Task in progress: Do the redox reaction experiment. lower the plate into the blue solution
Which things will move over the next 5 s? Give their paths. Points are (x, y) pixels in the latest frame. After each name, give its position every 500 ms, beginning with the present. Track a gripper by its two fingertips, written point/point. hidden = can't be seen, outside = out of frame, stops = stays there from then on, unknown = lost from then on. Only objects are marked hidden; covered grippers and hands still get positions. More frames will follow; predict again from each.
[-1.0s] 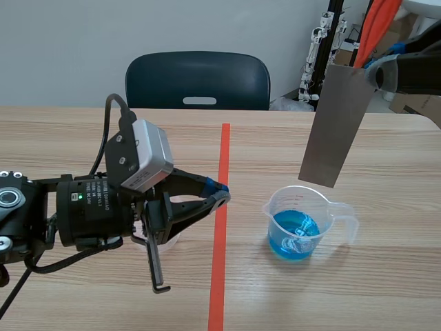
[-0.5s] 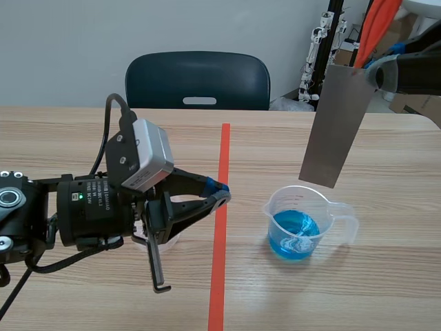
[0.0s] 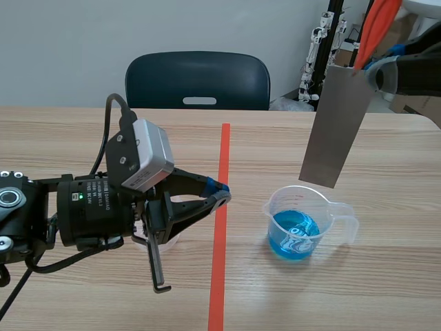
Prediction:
metal plate with red ribbon: (337, 120) (332, 134) (329, 146) (330, 154) (330, 155) (322, 162) (315, 167) (308, 172) (307, 180) (306, 189) (305, 198)
robot's left gripper: (220, 186)/(220, 186) (197, 174)/(207, 195) (117, 194)/(133, 249) (72, 236)/(89, 313) (18, 246)/outside (29, 281)/outside (48, 294)/outside (44, 272)/outside (58, 303)/outside (57, 303)/outside (53, 303)/outside
robot's right gripper: (376, 73)/(376, 73) (353, 98)/(353, 98) (362, 105)/(362, 104) (358, 109)/(358, 109) (358, 119)/(358, 119) (348, 125)/(348, 124) (343, 130)/(343, 129) (332, 139)/(332, 138) (328, 152)/(328, 151) (324, 168)/(324, 168) (324, 173)/(324, 173)

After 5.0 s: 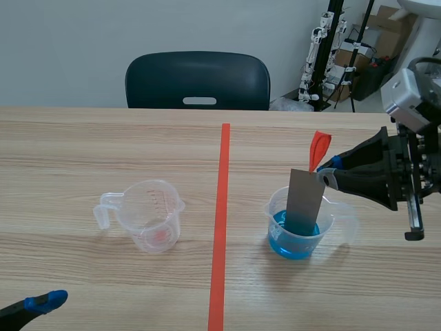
metal plate with red ribbon: (305, 198) (301, 200) (298, 201) (298, 205) (302, 203) (301, 209) (302, 209) stops
robot's right gripper: (324, 173)/(324, 173) (324, 174)/(324, 173) (318, 179)/(318, 179) (318, 186)/(318, 185) (325, 184)/(326, 183) (327, 193)/(327, 192) (332, 193)/(332, 192) stops

